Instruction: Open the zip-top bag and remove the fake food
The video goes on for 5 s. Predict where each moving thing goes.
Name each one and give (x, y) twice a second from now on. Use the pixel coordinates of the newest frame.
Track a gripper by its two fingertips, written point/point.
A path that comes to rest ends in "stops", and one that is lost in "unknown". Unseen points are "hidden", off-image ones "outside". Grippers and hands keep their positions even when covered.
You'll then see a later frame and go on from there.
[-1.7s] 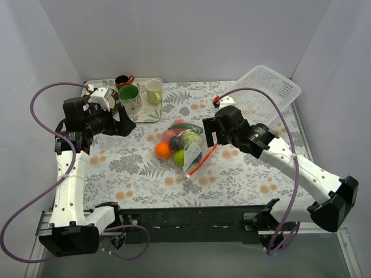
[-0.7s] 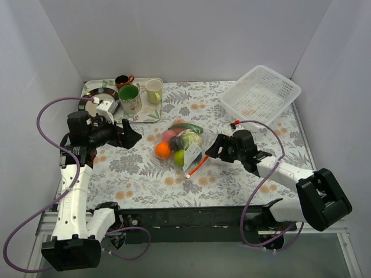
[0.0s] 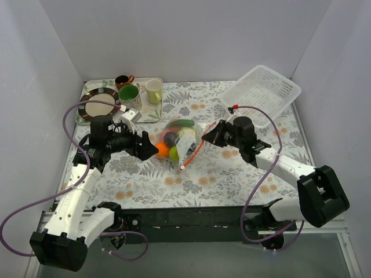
clear zip-top bag with orange zipper: (181, 142) (176, 137) (171, 134) (169, 138) (172, 139) (168, 140) (162, 143) (159, 144) (160, 144) (158, 145) (156, 146)
white plastic basket: (260, 96) (260, 96) (260, 96) (260, 96) (260, 96) (260, 96) (260, 96) (260, 96) (243, 115) (233, 129) (227, 139)
green fake pear: (176, 153) hidden hidden (171, 151) (170, 152) (161, 153) (153, 157) (152, 159) (151, 157) (149, 156) (146, 156)
robot's left gripper: (144, 140)/(159, 149) (158, 134)/(171, 151) (160, 124)/(175, 144) (161, 126)/(176, 145) (163, 139)/(167, 145) (159, 137)/(160, 139) (144, 143)/(145, 144) (143, 145)/(144, 146) (145, 142)/(146, 143) (145, 139)/(146, 140) (146, 137)/(147, 138)
robot's right gripper: (202, 136)/(202, 136) (184, 125)/(184, 125) (174, 118)/(174, 118) (172, 122)/(172, 122) (169, 121)/(169, 121) (192, 109)/(206, 110) (229, 111)/(247, 109) (228, 112)/(244, 109) (206, 132)/(217, 127) (191, 180)/(198, 173) (206, 170)/(223, 161)

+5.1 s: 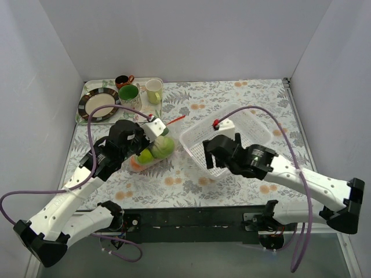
clear zip-top bag with orange zipper: (156, 147) (157, 145) (156, 146) (156, 146) (155, 147) (155, 154) (156, 164) (157, 175) stops
green fake pear: (146, 156) (146, 155) (145, 156) (144, 157) (143, 158) (142, 165) (142, 174) (143, 182) stops
robot's left gripper: (145, 135)/(146, 136) (144, 134)/(145, 135) (144, 136)/(145, 137) (143, 137)/(145, 139) (144, 137)/(145, 138) (145, 139)/(146, 141) (145, 160)/(145, 162) (149, 164)/(150, 165) (148, 167)/(148, 168) (148, 168)/(148, 169) (150, 165)/(151, 166)
robot's right gripper: (209, 158)/(228, 153) (206, 115)/(222, 121) (201, 116)/(214, 123) (205, 124)/(210, 126) (198, 133)/(202, 133) (188, 153)/(205, 150) (171, 141)/(179, 125) (151, 173)/(151, 155) (149, 165)/(149, 156) (149, 169)/(149, 154) (163, 176)/(163, 160)

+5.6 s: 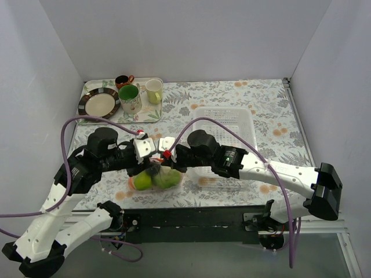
clear zip-top bag with orange zipper: (156, 174) (166, 161) (170, 154) (171, 157) (172, 153) (171, 155) (170, 158) (170, 164) (170, 168) stops
green fake pear: (142, 181) (151, 166) (156, 161) (156, 166) (157, 163) (155, 163) (154, 165) (152, 165) stops
robot's left gripper: (152, 155)/(155, 164) (141, 124)/(158, 148) (142, 122)/(160, 145) (142, 131)/(156, 151) (147, 138)/(158, 157) (156, 147)/(159, 153) (157, 151)/(157, 153) stops
robot's right gripper: (161, 163)/(161, 163) (172, 147)/(172, 147) (176, 143)/(176, 143) (175, 144)/(175, 144) (176, 140)/(176, 140) (177, 143)/(177, 143) (180, 147)/(181, 139) (167, 145)/(165, 132) (165, 145)/(163, 133) (158, 144)/(158, 139) (157, 140)/(157, 139)

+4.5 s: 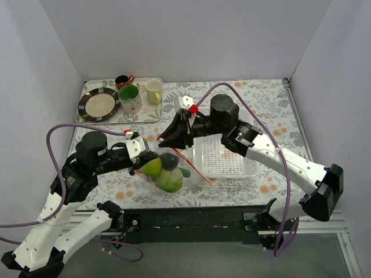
clear zip-top bag with orange zipper: (170, 168) (169, 167) (172, 165) (172, 166) (172, 168) (165, 166) (156, 163) (151, 157) (152, 150) (145, 132) (152, 156)
green fake pear: (151, 167) (150, 166) (157, 166) (156, 168) (158, 170) (152, 167) (145, 165) (139, 159) (137, 152) (141, 133) (148, 167)
robot's left gripper: (158, 154)/(159, 155) (157, 153)/(158, 155) (154, 146)/(159, 161) (159, 143)/(165, 164) (164, 150)/(164, 152) (160, 146)/(161, 148) (150, 142)/(151, 144) (144, 135)/(145, 137) (140, 129)/(141, 130) (138, 108)/(139, 109) (150, 149)/(153, 160)
robot's right gripper: (158, 144)/(158, 139) (157, 140)/(157, 139) (162, 142)/(162, 141) (160, 147)/(160, 146) (160, 150)/(160, 149) (166, 150)/(165, 148) (179, 151)/(179, 150) (189, 154)/(190, 153) (193, 152)/(194, 150) (183, 137)/(191, 124) (184, 137)/(192, 126)

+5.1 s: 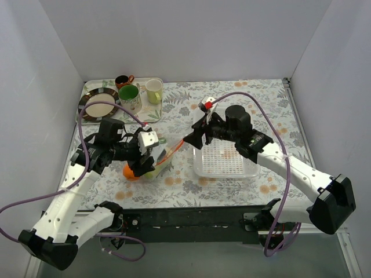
clear zip-top bag with orange zipper: (153, 160) (161, 177) (161, 176) (160, 176) (160, 175) (159, 174) (157, 174) stops
small dark brown fake fruit: hidden (174, 186) (173, 184) (173, 183) hidden hidden (177, 183) (191, 172) (224, 144) (211, 122) (210, 121)
green fake pear: (149, 172) (158, 187) (157, 186) (158, 186) (158, 186) (159, 186) (156, 185) (152, 185) (153, 185) stops
robot's left gripper: (149, 150)/(155, 168) (142, 153)/(153, 171) (142, 167)/(145, 171) (143, 167)/(144, 168) (143, 164)/(144, 165) (143, 165)/(144, 166) (141, 165)/(142, 166) (136, 163)/(137, 164) stops
robot's right gripper: (183, 138)/(191, 127) (187, 176)/(192, 168) (191, 188)/(196, 180) (181, 187)/(190, 175) (173, 184)/(184, 169) (169, 192)/(180, 176) (170, 186)/(177, 176) (187, 179)/(195, 169) (214, 132)/(235, 127) (186, 165)/(197, 155) (174, 179)/(174, 178)

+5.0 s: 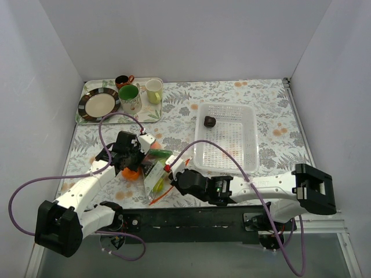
clear zip-top bag with orange zipper: (155, 173) (155, 173) (154, 172) (153, 171) (153, 167) (154, 167) (154, 167) (154, 167) (154, 167) (153, 166) (151, 163)
green fake pear: (156, 185) (154, 184) (151, 182) (147, 180) (167, 170) (210, 136) (221, 132) (223, 134) stops
robot's right gripper: (173, 179)/(173, 179) (159, 191)/(167, 179) (152, 192)/(164, 177) (147, 189)/(157, 178) (164, 184)/(176, 172) (206, 141)/(223, 137) (210, 138)/(230, 134) (176, 172)/(176, 172) (170, 175)/(172, 173) (159, 172)/(173, 160) (154, 163)/(167, 153)

